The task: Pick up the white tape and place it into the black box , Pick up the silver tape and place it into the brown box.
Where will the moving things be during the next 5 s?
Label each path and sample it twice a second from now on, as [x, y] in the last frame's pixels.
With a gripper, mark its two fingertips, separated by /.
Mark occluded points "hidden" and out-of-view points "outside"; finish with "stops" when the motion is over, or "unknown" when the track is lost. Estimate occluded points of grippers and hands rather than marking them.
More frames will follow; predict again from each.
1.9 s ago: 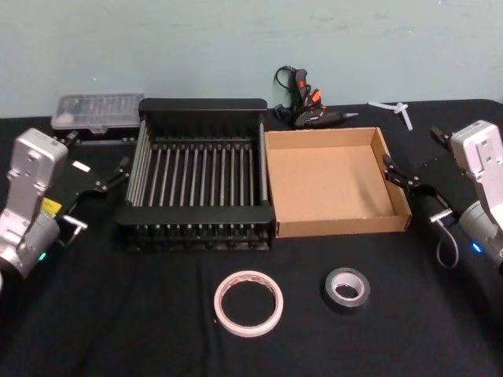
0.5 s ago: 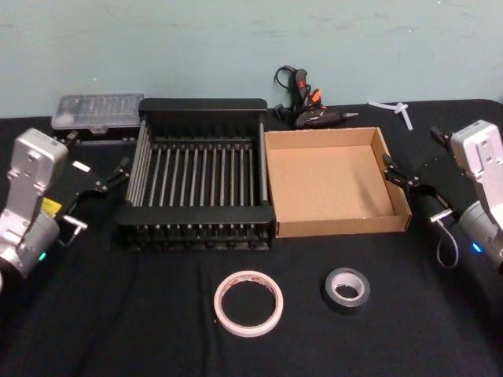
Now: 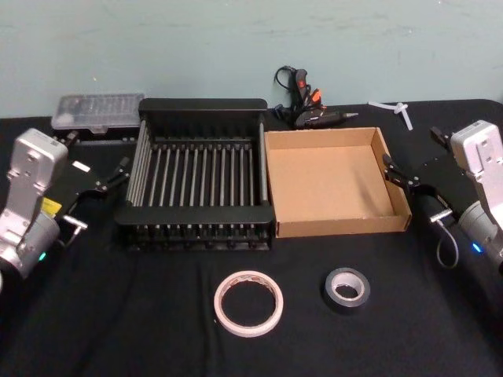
robot's right gripper: [387, 151]/[432, 128] [387, 151]/[432, 128] [386, 152]/[431, 128] [384, 157]/[429, 134] [377, 182]/[421, 158] [360, 222]/[401, 198] [353, 252]/[392, 227] [348, 269]/[386, 242] [346, 277]/[383, 251] stops

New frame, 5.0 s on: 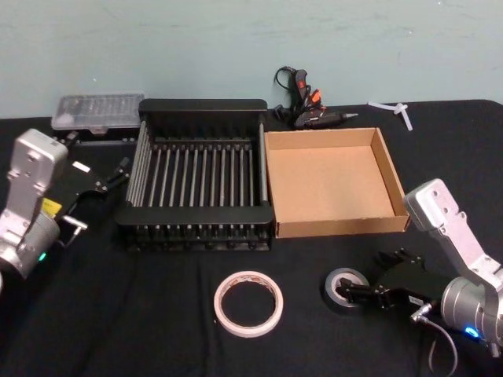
silver tape roll: [347, 291] [347, 290] [352, 287] [352, 283] [351, 260] [353, 220] [362, 174] [358, 152] [349, 155] [340, 159] [336, 162]
robot's right gripper: [342, 277]/[380, 252] [348, 273]/[373, 255] [359, 267]/[366, 262] [359, 264]/[365, 260] [357, 242]/[363, 238] [361, 199]/[368, 194] [371, 152]/[379, 147] [366, 131]/[373, 127] [356, 130]/[363, 126] [346, 139]/[353, 135] [343, 143]/[350, 139]

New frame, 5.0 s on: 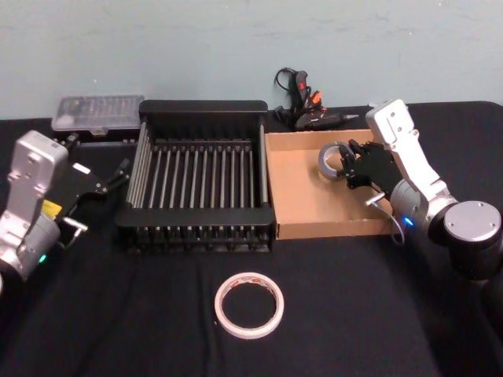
robot's right gripper: [343, 143]/[350, 139] [340, 144]/[353, 136] [330, 149]/[362, 130] [327, 151]/[366, 128] [327, 144]/[367, 120] [321, 161]/[360, 133] [303, 206]/[339, 174] [285, 248]/[318, 215] [268, 271]/[301, 237] [256, 283]/[287, 246] [248, 289]/[279, 253]

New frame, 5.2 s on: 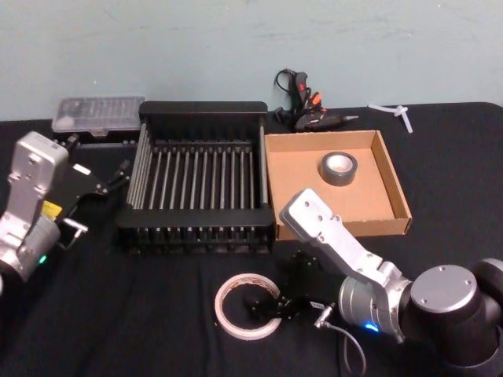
white tape roll: [248, 304] [248, 304] [248, 304] [248, 304] [249, 306] [250, 309] [250, 308] [247, 296] [245, 284] [246, 252] [244, 211]
robot's right gripper: [247, 291]/[279, 255] [245, 295]/[277, 260] [244, 295]/[276, 260] [245, 296]/[277, 261] [246, 294]/[275, 262] [253, 286]/[268, 269] [261, 280]/[264, 276] [260, 278]/[264, 274] [257, 259]/[261, 255] [254, 224]/[258, 220] [264, 168]/[268, 164]

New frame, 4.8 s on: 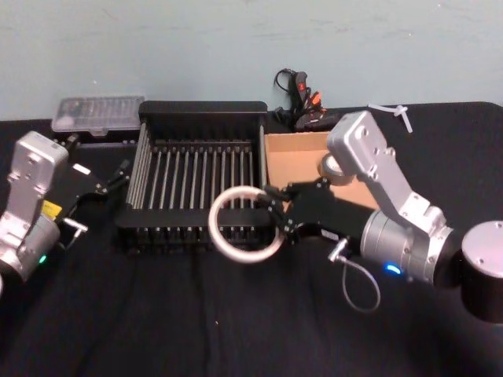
white tape roll: [247, 224] [241, 193] [235, 162] [225, 155] [214, 154] [209, 156] [208, 160] [216, 173] [220, 181] stops
robot's right gripper: [260, 190]/[264, 185] [265, 142]/[269, 138] [251, 124]/[255, 120] [235, 122]/[239, 119] [226, 124]/[230, 120] [222, 131]/[226, 128] [222, 135]/[226, 131] [216, 138]/[229, 127] [208, 144]/[236, 120] [206, 146]/[240, 118] [222, 129]/[259, 100]

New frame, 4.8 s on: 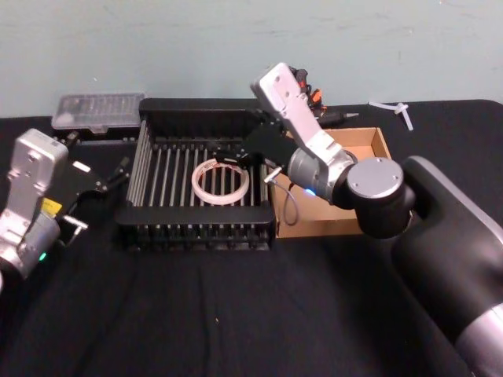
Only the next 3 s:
robot's right gripper: [211, 137]/[246, 108] [254, 121]/[293, 93] [315, 122]/[357, 98] [353, 136]/[397, 111] [359, 143]/[403, 119] stops

